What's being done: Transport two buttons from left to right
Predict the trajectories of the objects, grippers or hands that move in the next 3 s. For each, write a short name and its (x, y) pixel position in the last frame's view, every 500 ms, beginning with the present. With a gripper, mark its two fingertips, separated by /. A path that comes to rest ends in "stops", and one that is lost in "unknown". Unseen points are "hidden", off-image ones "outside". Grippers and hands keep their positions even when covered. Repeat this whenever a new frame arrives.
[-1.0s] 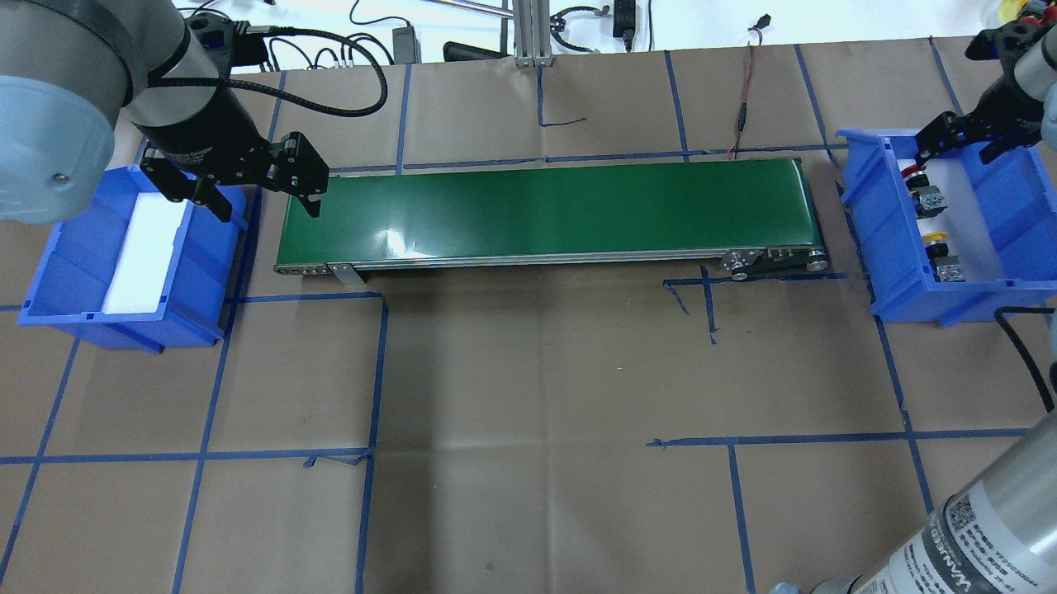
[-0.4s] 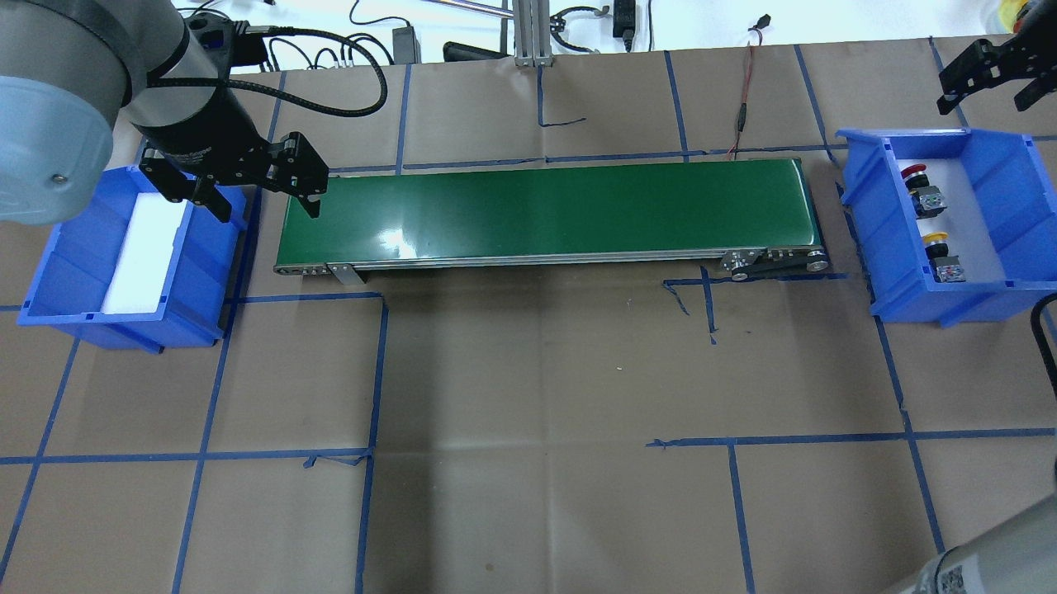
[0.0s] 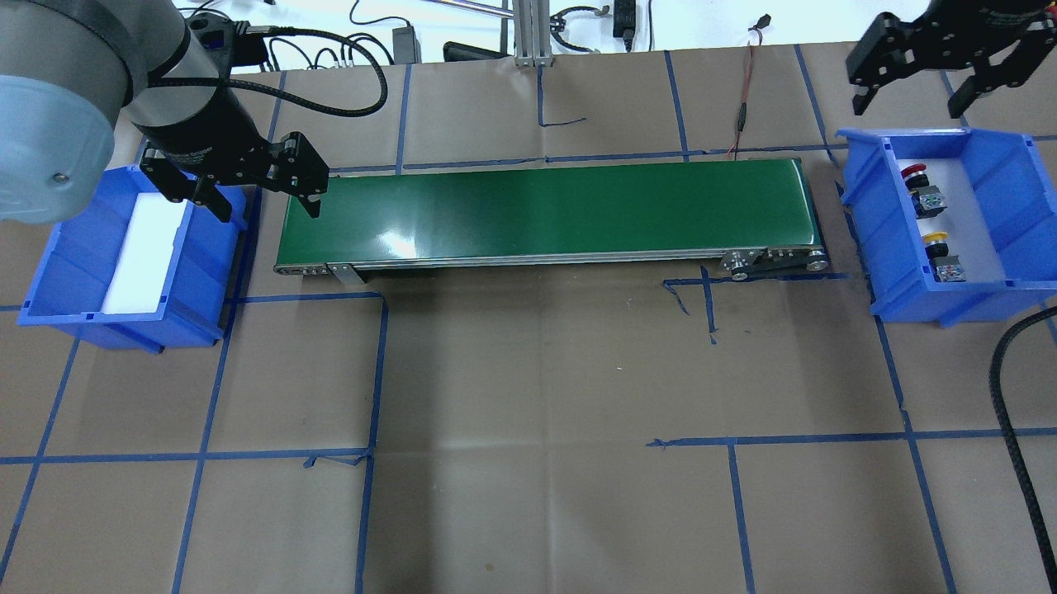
robot's right gripper: (860, 108)/(949, 110) (711, 170)/(805, 168) (701, 213)/(793, 211) (698, 201)/(789, 199) (684, 201)/(774, 198) (689, 206)/(780, 202) (697, 209)/(789, 203)

